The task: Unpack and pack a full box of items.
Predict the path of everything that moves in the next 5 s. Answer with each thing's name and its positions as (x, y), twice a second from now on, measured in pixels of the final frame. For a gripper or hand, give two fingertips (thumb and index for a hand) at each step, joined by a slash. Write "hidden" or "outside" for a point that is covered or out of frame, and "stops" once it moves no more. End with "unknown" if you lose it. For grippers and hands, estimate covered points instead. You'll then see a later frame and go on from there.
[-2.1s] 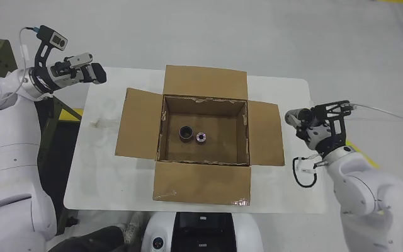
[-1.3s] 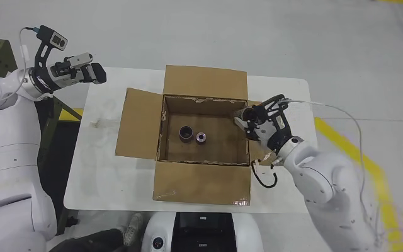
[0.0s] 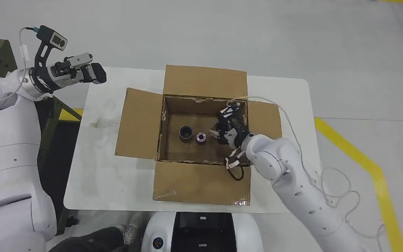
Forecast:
robot's right gripper: (210, 131)/(222, 124) (209, 130)/(221, 124) (209, 132)/(221, 126) (203, 136)/(227, 123) (197, 134)/(226, 118) (202, 140)/(229, 124) (228, 141)/(250, 131) (262, 137)/(276, 137) (282, 136)/(290, 143) (277, 139)/(281, 146) (284, 134)/(283, 137)

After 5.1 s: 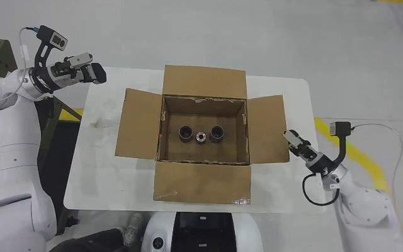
robot's left gripper: (108, 71)/(88, 56) (109, 71)/(88, 56) (108, 71)/(88, 56) (108, 71)/(88, 56) (109, 71)/(88, 56) (108, 71)/(88, 56) (108, 71)/(88, 56) (108, 71)/(88, 56) (109, 71)/(88, 56) (121, 89)/(112, 77) (129, 99)/(118, 83)
robot's right gripper: (285, 133)/(284, 134) (261, 130)/(263, 124) (225, 141)/(234, 132) (207, 149)/(222, 140) (207, 147)/(224, 139) (236, 134)/(250, 130) (272, 132)/(282, 134) (277, 132)/(286, 133) stops

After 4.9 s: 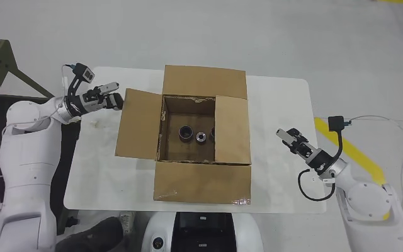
robot's left gripper: (127, 99)/(116, 84) (135, 95)/(120, 78) (149, 88)/(133, 71) (173, 91)/(165, 80) (188, 106)/(187, 100) (186, 114)/(192, 120) (175, 94)/(177, 94) (158, 80)/(165, 78) (156, 77)/(166, 71) (167, 71)/(177, 63) (173, 62)/(174, 43)

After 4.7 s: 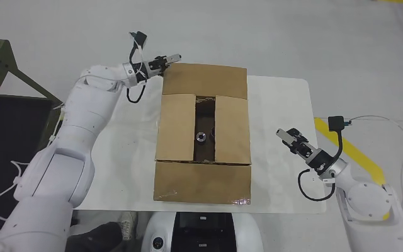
brown cardboard box: (203, 133) (204, 132) (204, 132) (203, 133) (203, 133) (203, 133) (204, 132) (204, 133) (204, 137) (204, 142) (203, 144)
robot's left gripper: (171, 68)/(180, 57) (173, 56)/(169, 33) (174, 42)/(146, 13) (166, 55)/(151, 30) (163, 69)/(161, 48) (172, 76)/(175, 55) (175, 68)/(165, 38) (173, 59)/(152, 25) (174, 67)/(146, 30) (175, 87)/(151, 52) (174, 106)/(159, 75)

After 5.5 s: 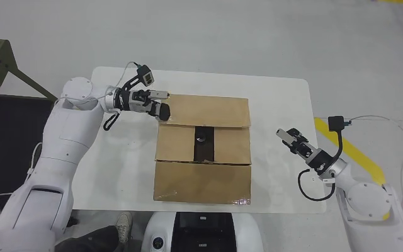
brown cardboard box: (203, 144) (203, 144) (203, 144) (203, 144) (203, 144) (203, 144) (203, 144) (203, 144) (204, 142) (204, 135) (204, 132)
robot's right gripper: (277, 132)/(286, 133) (277, 132)/(286, 133) (277, 132)/(286, 133) (277, 132)/(286, 133) (281, 130)/(285, 135) (274, 155)/(275, 163) (252, 180)/(259, 183) (242, 185)/(246, 190) (256, 178)/(244, 188) (266, 165)/(247, 176) (263, 151)/(245, 161)

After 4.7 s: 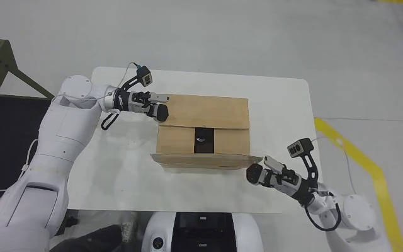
robot's left gripper: (168, 115)/(167, 97) (168, 115)/(167, 97) (168, 115)/(167, 97) (168, 115)/(167, 97) (168, 115)/(167, 97) (168, 115)/(167, 97) (168, 115)/(167, 97) (156, 106)/(154, 87) (149, 117)/(149, 98) (147, 118)/(146, 99) (138, 110)/(126, 90)
robot's right gripper: (267, 159)/(247, 170) (263, 142)/(246, 154) (259, 124)/(245, 140) (249, 114)/(240, 130) (254, 111)/(244, 129) stops

